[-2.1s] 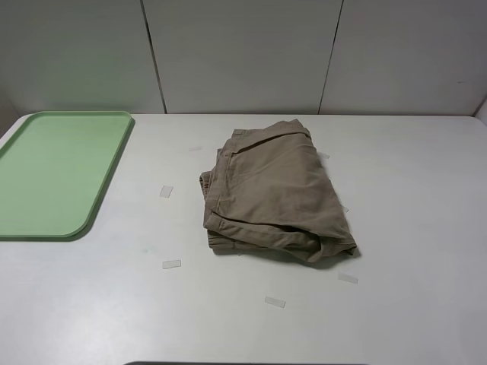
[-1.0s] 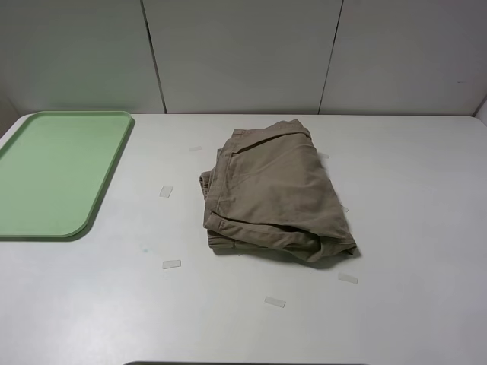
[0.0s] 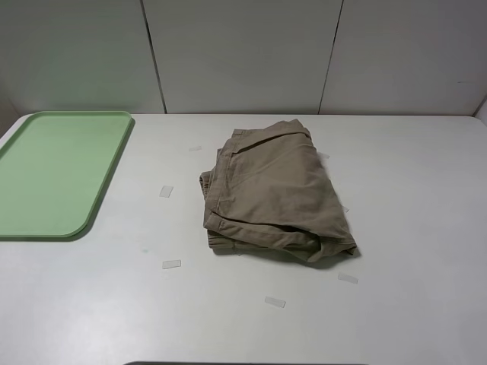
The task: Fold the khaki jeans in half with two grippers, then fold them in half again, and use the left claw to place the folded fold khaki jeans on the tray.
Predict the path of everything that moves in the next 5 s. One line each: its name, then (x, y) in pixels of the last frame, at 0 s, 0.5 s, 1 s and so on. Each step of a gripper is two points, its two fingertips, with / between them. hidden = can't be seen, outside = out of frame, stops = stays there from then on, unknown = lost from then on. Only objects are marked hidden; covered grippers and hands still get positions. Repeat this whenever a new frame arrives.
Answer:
black left gripper: outside outside outside (138, 140)/(91, 159) (181, 155)/(143, 178) (184, 174)/(150, 202) (200, 183)/(167, 208) (216, 192)/(184, 213) (231, 199)/(199, 218) (238, 201)/(207, 218) (235, 207)/(218, 217)

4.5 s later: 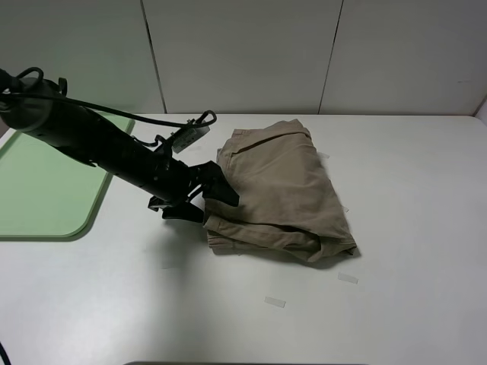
folded khaki jeans: (274, 194) (275, 194) (276, 194) (270, 197) (232, 203) (178, 187) (124, 168) (92, 160) (71, 157) (54, 155) (50, 153)
black left gripper: (238, 201)/(208, 218) (235, 207)/(219, 217) (232, 211)/(227, 216) (224, 211)/(219, 215) (179, 202)/(175, 205) (125, 174)/(121, 176) (72, 149)/(68, 152) (40, 144)/(37, 146) (18, 147)/(15, 149) (2, 149)/(0, 151) outside

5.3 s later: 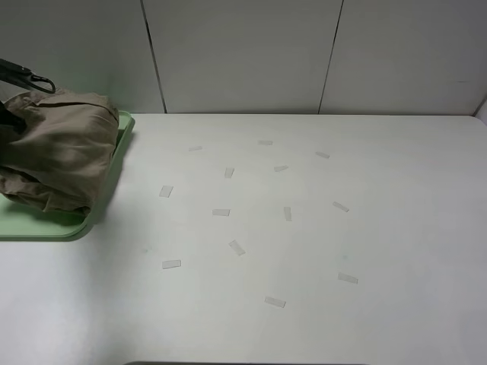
folded khaki jeans: (48, 151) (52, 164) stops

